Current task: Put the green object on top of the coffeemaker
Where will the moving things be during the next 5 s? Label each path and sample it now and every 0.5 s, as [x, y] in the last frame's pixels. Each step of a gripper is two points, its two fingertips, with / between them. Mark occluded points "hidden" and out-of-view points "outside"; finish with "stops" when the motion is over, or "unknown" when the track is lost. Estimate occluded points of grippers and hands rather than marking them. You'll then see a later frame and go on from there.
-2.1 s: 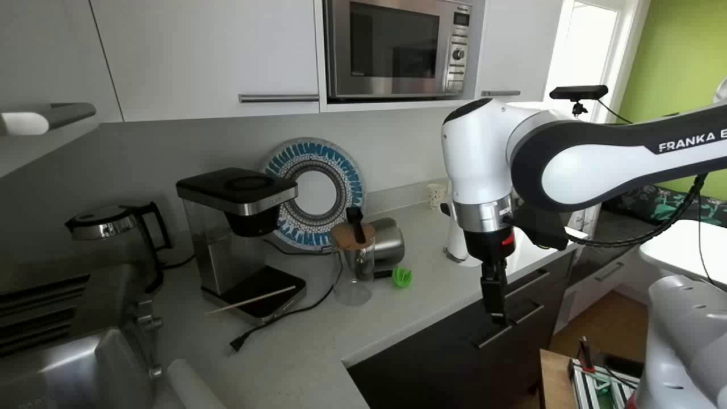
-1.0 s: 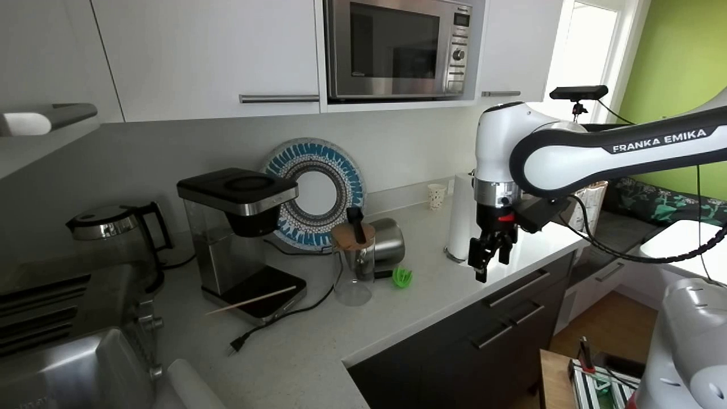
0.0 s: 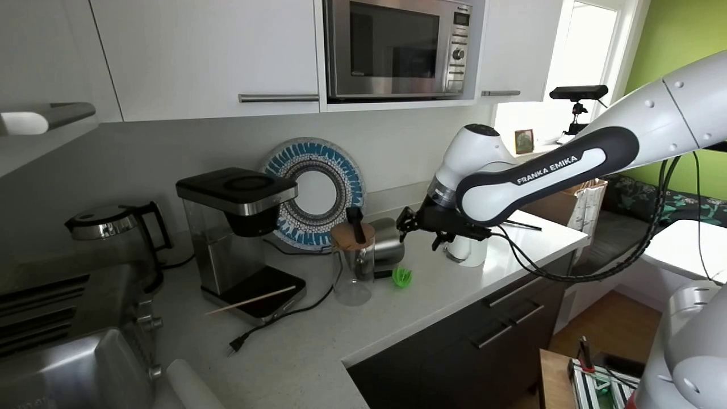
gripper: [432, 248]/[402, 242] [437, 254]/[407, 244] [429, 262]/[400, 252] [410, 267]/[398, 263] [405, 271]/[401, 270] [409, 271]/[401, 268] [408, 270]/[404, 269] [412, 272]/[401, 269] [404, 272]/[403, 271] [407, 273]/[398, 270] [406, 273]/[397, 270]

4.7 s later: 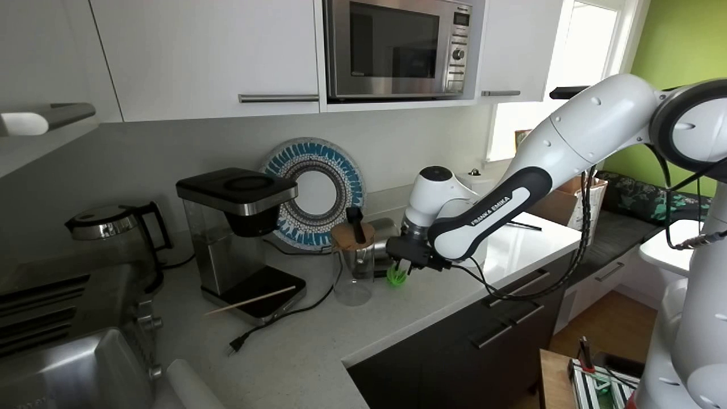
green plastic object: [396, 275] [393, 277] [390, 280] [386, 285] [374, 279] [358, 248] [335, 218] [313, 189] [296, 170] [285, 160] [274, 150]
gripper: [408, 273]/[396, 269] [405, 273]/[398, 270] [403, 271]/[400, 270] [391, 280]/[389, 280] [381, 272]/[378, 271] [365, 238]/[362, 237] [328, 205]/[325, 204] [313, 169]/[310, 168] [306, 148]/[304, 147] [295, 126]/[293, 125] [275, 146]/[273, 145]

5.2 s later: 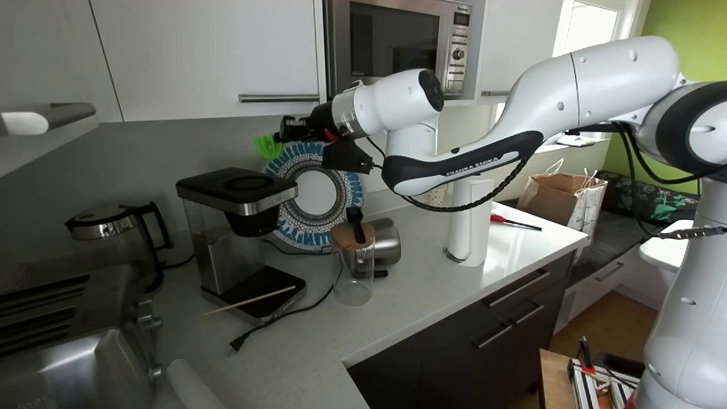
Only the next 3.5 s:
green plastic object: [269, 147] [267, 146] [257, 167] [262, 170] [265, 170] [268, 172] [268, 172] hidden
gripper: [277, 141]/[275, 140] [277, 137]/[274, 137] [264, 160]/[261, 160] [270, 166]/[252, 165] [271, 159]/[239, 158] [278, 152]/[244, 154] [266, 177]/[231, 184] [249, 203]/[212, 215]

